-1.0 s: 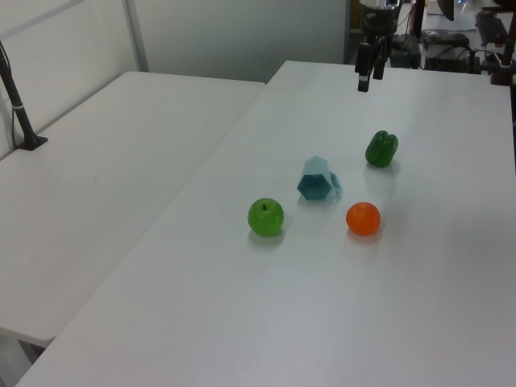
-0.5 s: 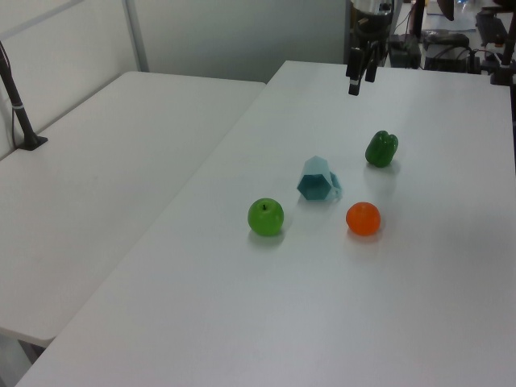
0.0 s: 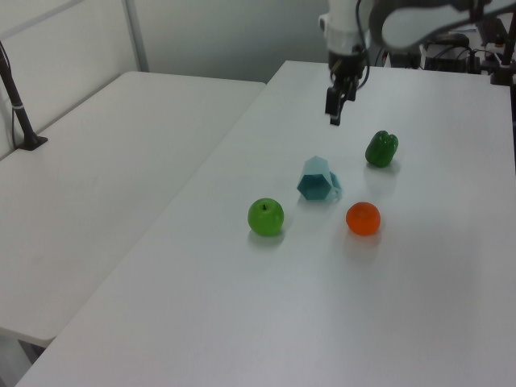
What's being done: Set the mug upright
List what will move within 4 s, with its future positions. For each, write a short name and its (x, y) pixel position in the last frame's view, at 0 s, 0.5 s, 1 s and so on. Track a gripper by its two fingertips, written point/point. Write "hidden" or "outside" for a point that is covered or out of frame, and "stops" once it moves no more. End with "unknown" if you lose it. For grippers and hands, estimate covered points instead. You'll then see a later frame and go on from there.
light blue hexagonal mug: (318, 179) (318, 179) (318, 179) (317, 179) (313, 177) (307, 173) (315, 177) (320, 183) (320, 182)
robot gripper: (335, 124)/(351, 101) (310, 169)/(317, 162) (308, 185)/(315, 172) (314, 192)/(315, 176) (313, 182)/(313, 171) (311, 162)/(306, 152) (318, 165)/(313, 153) (324, 167)/(321, 154) (326, 152)/(334, 139)

